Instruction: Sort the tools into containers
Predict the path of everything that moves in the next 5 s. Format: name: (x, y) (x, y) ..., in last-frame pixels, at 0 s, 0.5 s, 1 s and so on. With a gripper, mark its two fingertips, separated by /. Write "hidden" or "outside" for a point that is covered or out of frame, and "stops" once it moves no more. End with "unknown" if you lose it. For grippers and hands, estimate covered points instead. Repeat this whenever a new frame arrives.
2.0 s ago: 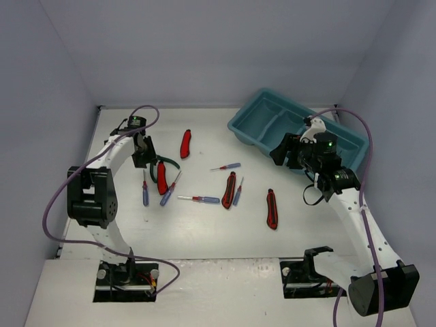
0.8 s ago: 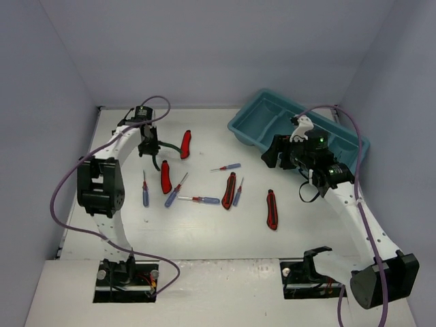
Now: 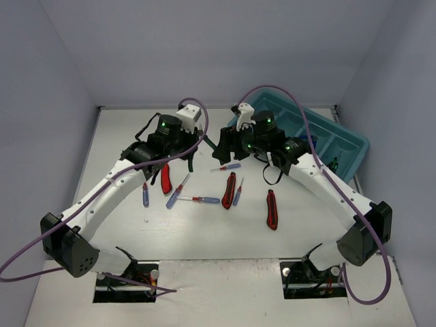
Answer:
green-handled pliers: (200, 146) (231, 141) (283, 130) (311, 134) (320, 139) (319, 141) (314, 141) (310, 141) stops
robot's left gripper: (193, 146)/(196, 147) (196, 144)/(203, 147) (169, 145)/(192, 150) (146, 163)/(170, 167) (146, 170)/(169, 173) (147, 172)/(170, 175) (144, 177)/(167, 180) (143, 179)/(167, 182) (143, 179)/(166, 182) (142, 180)/(165, 183) (144, 176)/(167, 179)
robot's right gripper: (213, 154)/(227, 149) (215, 155)/(219, 153) (276, 139)/(281, 140) (317, 133)/(322, 135) (328, 140)/(333, 142) (328, 142)/(333, 143) (321, 140)/(326, 141) (327, 143)/(332, 143) (321, 143)/(326, 143) (294, 132)/(307, 133) (263, 157)/(281, 158)

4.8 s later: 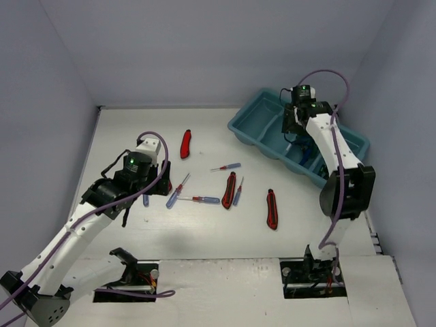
red and black utility knife: (272, 209) (272, 209) (272, 210) (263, 191) (269, 150) (279, 129) hidden (277, 140) stops
red and black utility knife: (229, 190) (229, 190) (229, 190) (229, 190) (229, 190) (229, 190) (229, 190) (229, 190) (229, 190) (230, 184) (263, 147)
small blue-handled screwdriver: (238, 192) (238, 192) (238, 192) (238, 192) (238, 192) (238, 192) (238, 192) (238, 192) (238, 192) (244, 194) (248, 195)
large blue-handled screwdriver: (200, 199) (200, 199) (200, 199) (200, 199) (200, 199) (200, 199) (200, 199) (200, 199) (200, 199) (198, 199) (188, 196)
robot's right gripper: (287, 133)/(301, 134) (262, 182)/(283, 184) (263, 203)/(280, 206) (262, 200)/(270, 201) (260, 128)/(268, 130) (277, 130)/(283, 133) (263, 127)/(278, 131) (218, 184)/(234, 184) (219, 189)/(235, 191) (222, 187)/(232, 188) (235, 164)/(243, 166)

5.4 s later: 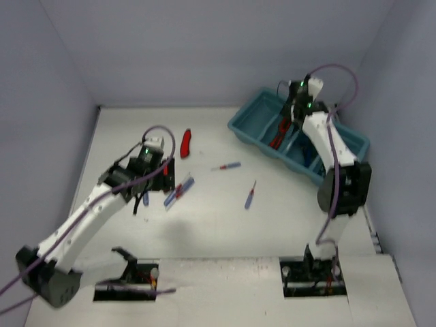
red and black utility knife: (287, 119) (284, 139) stops
red utility knife: (166, 177) (166, 177) (166, 177) (173, 166) (193, 135) (214, 130) (216, 129) (246, 132) (277, 135) stops
large blue-handled screwdriver: (181, 193) (181, 193) (181, 193) (182, 195) (187, 198) stops
robot's left gripper: (148, 184)/(171, 184) (153, 179)/(174, 175) (160, 175)/(177, 171) (165, 172)/(172, 171) (189, 128)/(194, 126) (215, 126)/(219, 124) (212, 122)/(219, 120) (179, 126)/(196, 122) (164, 152)/(184, 150) (172, 146)/(190, 145) (186, 145)/(192, 145)
robot's right gripper: (285, 115)/(293, 119) (276, 125)/(289, 129) (282, 114)/(297, 119) (261, 140)/(275, 142) (220, 141)/(235, 137) (203, 141)/(213, 134) (205, 139)/(209, 136) (259, 119)/(265, 120) (279, 130)/(290, 135) (281, 113)/(295, 119) (278, 137)/(292, 142)

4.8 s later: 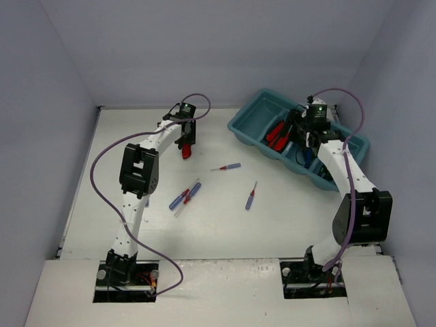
red utility knife: (187, 144) (197, 136) (218, 112) (226, 108) (228, 108) (255, 112) (267, 125) (275, 133) stops
robot's left gripper: (184, 145)/(191, 145) (198, 141)/(204, 141) (222, 107)/(226, 107) (229, 109)/(232, 108) (222, 110)/(229, 109) (181, 124)/(197, 121) (159, 155)/(179, 154) (157, 147)/(177, 146) (156, 149)/(177, 147) (156, 150)/(177, 148) (155, 154)/(176, 151)
robot's right gripper: (280, 133)/(295, 138) (249, 131)/(264, 132) (218, 130)/(230, 126) (212, 124)/(222, 121) (221, 123)/(225, 122) (264, 117)/(269, 119) (273, 129)/(289, 136) (255, 142)/(276, 146) (246, 195)/(265, 198) (249, 200)/(252, 201) (245, 129)/(249, 130)

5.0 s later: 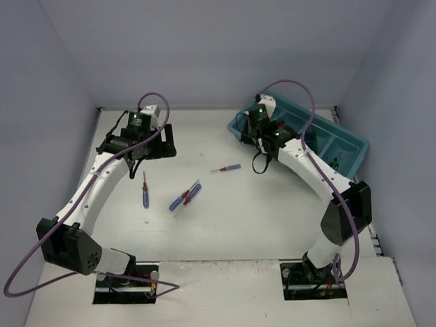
small blue-handled screwdriver: (227, 167) (227, 167) (227, 167) (227, 167) (227, 167) (225, 170) (225, 165) (251, 117) (255, 125) hidden (255, 126)
robot's left gripper: (155, 153)/(176, 151) (152, 160)/(173, 157) (149, 164)/(170, 162) (146, 164)/(168, 163) (145, 166)/(166, 164) (144, 166)/(166, 165) (143, 165)/(165, 165) (143, 168)/(164, 167) (142, 168)/(163, 168) (138, 167)/(160, 167) (130, 173)/(153, 173)
robot's right gripper: (243, 135)/(247, 136) (254, 122)/(259, 124) (248, 120)/(262, 120) (226, 160)/(239, 150) (225, 172)/(236, 161) (221, 178)/(227, 172) (220, 162)/(223, 160) (261, 107)/(265, 108) (250, 112)/(264, 115) (196, 183)/(204, 168) (188, 201)/(194, 185)

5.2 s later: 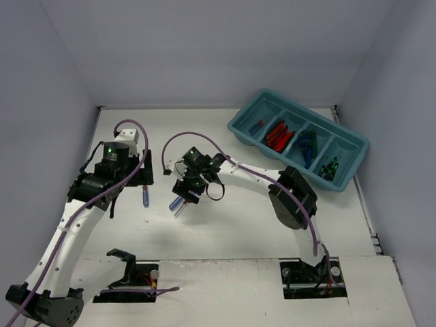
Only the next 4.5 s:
large blue-handled screwdriver: (189, 199) (188, 200) (188, 202) (190, 205) (195, 207) (216, 176) (239, 139) (254, 129) (261, 125) (261, 125)
robot's left gripper: (128, 174)/(151, 173) (121, 175)/(146, 174) (120, 174)/(144, 173) (120, 174)/(144, 173) (120, 174)/(145, 173) (124, 174)/(148, 174) (137, 173)/(159, 177) (161, 174)/(176, 187) (176, 180)/(184, 196) (178, 185)/(184, 198)
robot's right gripper: (188, 201)/(193, 185) (188, 204)/(193, 189) (193, 209)/(198, 194) (203, 215)/(208, 201) (202, 211)/(204, 206) (217, 198)/(219, 193) (259, 124)/(264, 124) (251, 116)/(263, 120) (266, 123)/(281, 126) (275, 142)/(289, 146)

